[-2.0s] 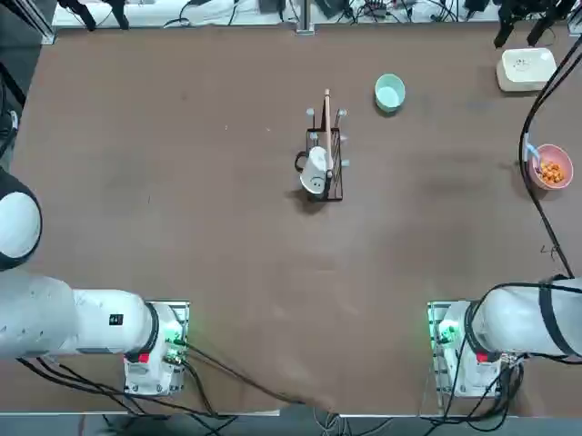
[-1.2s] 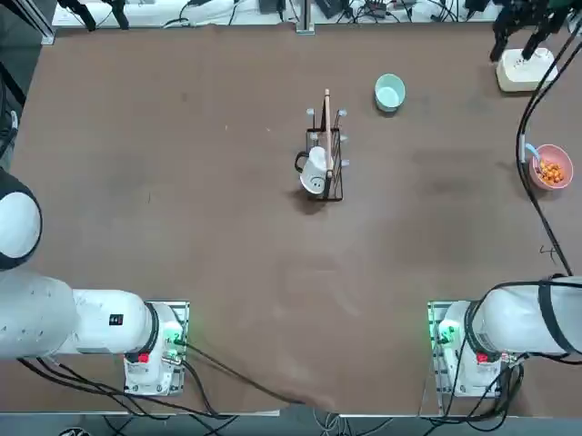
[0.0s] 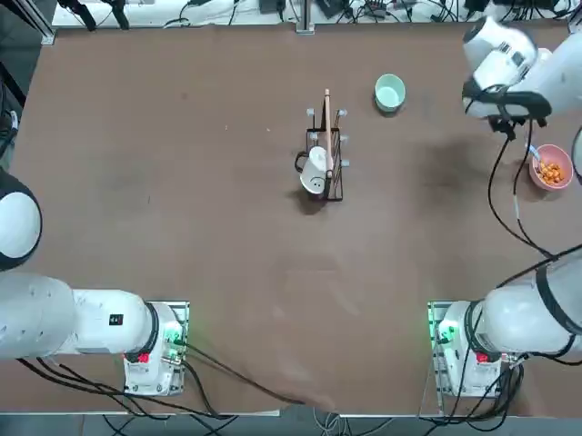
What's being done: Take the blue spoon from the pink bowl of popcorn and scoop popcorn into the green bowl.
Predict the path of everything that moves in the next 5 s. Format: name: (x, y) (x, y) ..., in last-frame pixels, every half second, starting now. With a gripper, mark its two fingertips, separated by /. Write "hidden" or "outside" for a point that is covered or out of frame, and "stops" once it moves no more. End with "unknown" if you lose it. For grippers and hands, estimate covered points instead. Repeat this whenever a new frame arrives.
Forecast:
right gripper: (512, 139)/(544, 126) (511, 152)/(538, 142) (518, 151)/(542, 142) (522, 151)/(539, 143) (526, 151)/(533, 146) (527, 151)/(532, 146) (525, 151)/(531, 147) (524, 151)/(529, 148) (522, 151)/(527, 147) (514, 139)/(520, 135) (505, 117)/(511, 113)

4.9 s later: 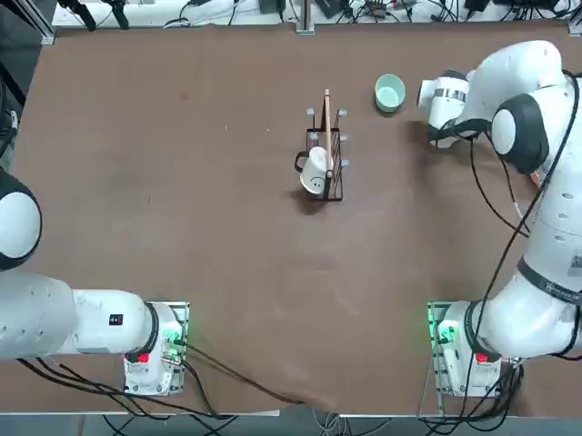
blue spoon: hidden hidden hidden hidden (457, 64) (437, 71) (423, 74) (414, 73) (406, 71) (399, 69) (397, 65)
scoop of orange popcorn: hidden hidden hidden hidden (469, 71) hidden hidden (421, 77) (416, 76) (408, 74) (404, 70)
right gripper: (508, 124)/(514, 121) (494, 96)/(499, 93) (473, 74)/(477, 71) (456, 60)/(460, 57) (444, 56)/(447, 53) (425, 64)/(429, 60) (411, 67)/(415, 63) (404, 66)/(407, 62) (398, 65)/(401, 60) (391, 63)/(395, 58) (388, 61)/(392, 56)

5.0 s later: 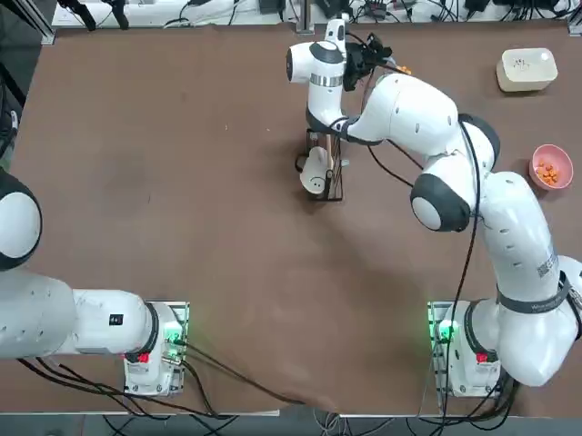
blue spoon: (397, 65) (394, 64) (393, 68) (391, 72) (389, 74) hidden hidden hidden (407, 62) (437, 58) (478, 66)
scoop of orange popcorn: (404, 70) (400, 68) (399, 72) (398, 74) hidden hidden hidden (394, 99) stops
right gripper: (388, 61)/(392, 56) (386, 60)/(389, 55) (385, 63)/(389, 59) (384, 67)/(388, 64) (382, 71)/(386, 68) (382, 71)/(387, 68) (388, 65)/(393, 63) (399, 54)/(404, 53) (411, 46)/(419, 45) (446, 37)/(455, 37) (491, 43)/(500, 44)

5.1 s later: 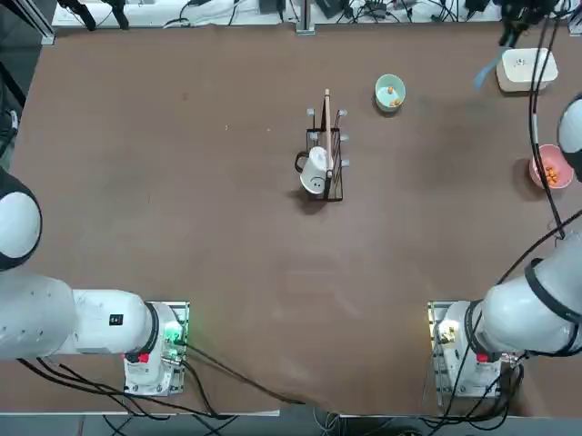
blue spoon: (488, 69) (519, 94) (548, 116) (560, 135) (560, 153) (551, 165) (547, 165) stops
right gripper: (502, 45)/(511, 47) (533, 72)/(542, 73) (558, 98)/(566, 99) (568, 117)/(577, 118) (568, 134)/(577, 135) (559, 150)/(568, 149) (553, 151)/(562, 149) (547, 152)/(556, 149) (533, 142)/(550, 144) (519, 133)/(544, 138) (504, 105)/(534, 113)

